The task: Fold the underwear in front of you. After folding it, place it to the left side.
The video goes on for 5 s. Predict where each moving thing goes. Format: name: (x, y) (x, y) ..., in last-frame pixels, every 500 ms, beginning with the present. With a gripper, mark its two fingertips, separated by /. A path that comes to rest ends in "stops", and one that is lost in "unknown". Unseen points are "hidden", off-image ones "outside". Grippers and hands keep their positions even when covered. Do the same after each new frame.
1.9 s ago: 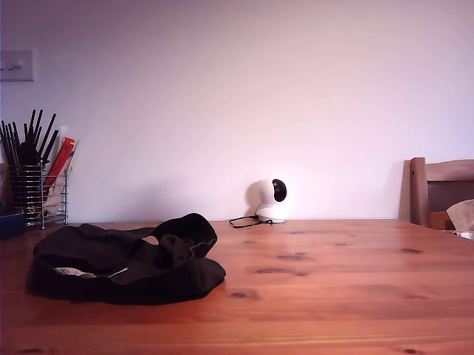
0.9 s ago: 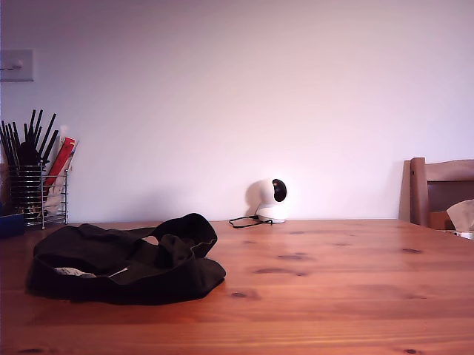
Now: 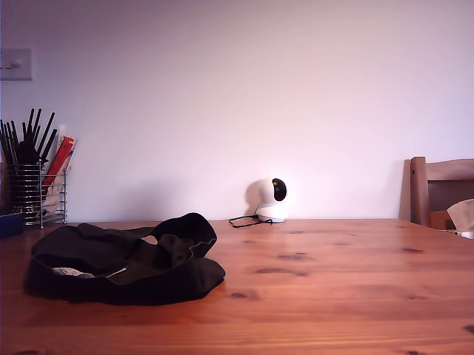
robot's left gripper: outside outside (64, 109)/(64, 109) (98, 169)/(102, 167) (99, 179)/(104, 178) (99, 179)/(104, 178) (102, 176)/(107, 175) (104, 173)/(109, 172) (122, 220)/(134, 220) (137, 222)/(156, 226) (125, 249)/(141, 257)
robot's right gripper: outside (466, 92)/(467, 93) (359, 82)/(360, 83) (260, 125)/(277, 140) (204, 199)/(238, 221) (181, 221)/(215, 242) (176, 240)/(208, 259) (174, 250)/(182, 256) (183, 259)/(184, 259) stops

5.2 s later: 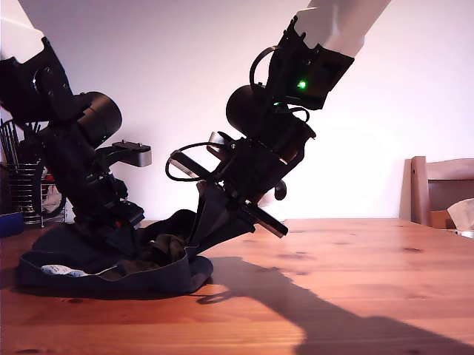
black underwear: (116, 257) (118, 240) (121, 223) (121, 234) (122, 253) (123, 252) (123, 252) (123, 252) (123, 252) (123, 252) (126, 247)
robot's left gripper: (127, 254)/(136, 259) (112, 233)/(113, 233) (120, 185)/(121, 185) (113, 182)/(114, 181) (115, 181)/(115, 181) (119, 213)/(130, 213) (136, 215)/(139, 215) (134, 215)/(141, 215) (135, 213)/(139, 213) (133, 229)/(142, 229) (138, 231)/(138, 231)
robot's right gripper: (185, 256)/(186, 257) (206, 263)/(207, 264) (215, 240)/(216, 240) stops

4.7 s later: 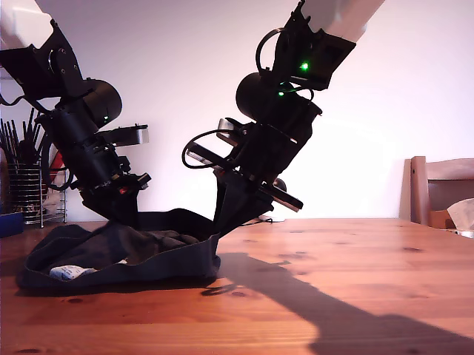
black underwear: (123, 251) (128, 245) (129, 249) (130, 249) (130, 248) (144, 241) (132, 226) (133, 224) (133, 224) (139, 220) (158, 200)
robot's left gripper: (136, 234)/(140, 234) (145, 221)/(145, 221) (144, 220)/(146, 220) (139, 218)/(142, 217) (139, 216)/(139, 216) (113, 195)/(114, 195) (98, 165)/(99, 165) (103, 158)/(103, 158) (103, 158)/(103, 158) (100, 160)/(101, 160) (99, 152)/(99, 152)
robot's right gripper: (212, 240)/(213, 240) (212, 240)/(213, 240) (212, 240)/(213, 240) (212, 240)/(213, 240) (215, 242)/(216, 242) (252, 239)/(252, 239) (262, 195)/(263, 195) (227, 206)/(247, 210) (216, 248)/(229, 250) (241, 252)/(242, 252) (253, 196)/(254, 196)

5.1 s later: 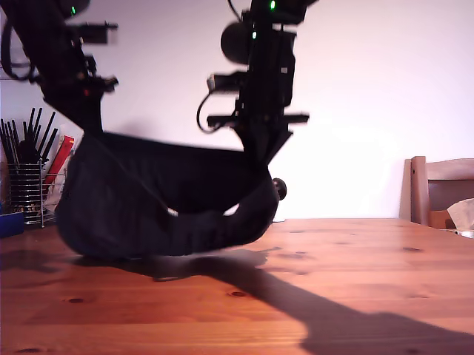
black underwear: (163, 195) (208, 193) (254, 192) (291, 190) (292, 191) (293, 191) (293, 191) (292, 191) (292, 190) (284, 190) (244, 187)
robot's left gripper: (98, 143)/(98, 143) (89, 135)/(89, 135) (90, 107)/(90, 107) (184, 151)/(190, 150) (244, 190)/(255, 190) (258, 183)/(270, 191) (261, 196)/(273, 206) (257, 219)/(268, 233) (259, 225)/(265, 232) (234, 238)/(235, 238) (176, 138)/(176, 138)
robot's right gripper: (256, 185)/(257, 185) (273, 145)/(273, 145) (294, 120)/(295, 120) (293, 122)/(294, 122) (294, 122)/(295, 122) (296, 123)/(296, 123) (295, 123)/(296, 123) (293, 123)/(294, 123) (293, 123)/(294, 123) (296, 125)/(297, 125) (301, 127)/(302, 127)

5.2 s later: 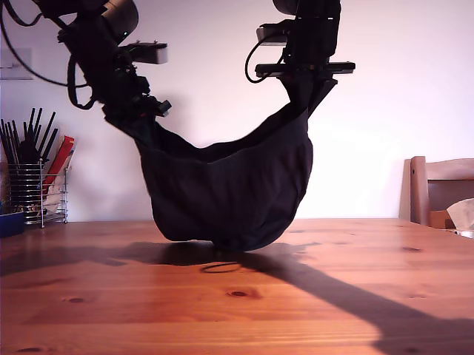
black underwear: (228, 186) (219, 197) (211, 208) (187, 221) (135, 248) (125, 266) (127, 276) (130, 281) stops
robot's left gripper: (158, 148)/(158, 148) (148, 162)/(148, 162) (121, 219)/(121, 219) (91, 211)/(91, 210) (40, 236)/(41, 236) outside/(0, 255) outside outside outside (56, 206)/(74, 198) (81, 281)/(99, 275)
robot's right gripper: (301, 127)/(302, 127) (298, 135)/(299, 135) (264, 144)/(265, 144) (244, 170)/(244, 170) (211, 229)/(212, 229) (214, 238)/(214, 238) (222, 287)/(235, 284) (217, 283)/(244, 281) (216, 228)/(245, 233) (237, 222)/(270, 230) (238, 250)/(274, 256)

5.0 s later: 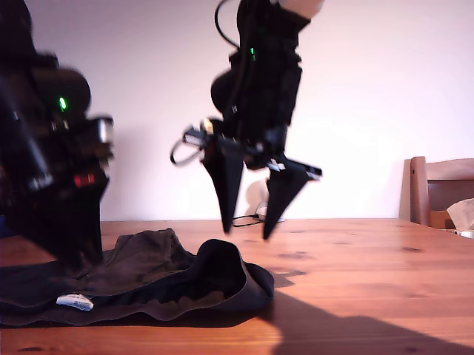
black underwear: (130, 282) (130, 283) (135, 282) (173, 287) (226, 272) (239, 267) (233, 267) (194, 271) (137, 267) (141, 270) (144, 274)
robot's left gripper: (81, 277)/(99, 271) (81, 295)/(98, 290) (80, 294)/(95, 291) (115, 292)/(130, 290) (153, 284)/(168, 280) (168, 251)/(181, 244) (124, 220)/(138, 216) (55, 236)/(69, 236) (10, 242)/(25, 242) (55, 273)/(58, 273) (97, 294)/(97, 294)
robot's right gripper: (235, 243)/(271, 249) (234, 290)/(273, 298) (257, 297)/(262, 297) (336, 293)/(338, 292) (354, 216)/(355, 216) (355, 194)/(357, 194) (300, 179)/(302, 179) (220, 176)/(222, 176) (151, 165)/(153, 166) (160, 169)/(163, 169) (203, 175)/(206, 176)

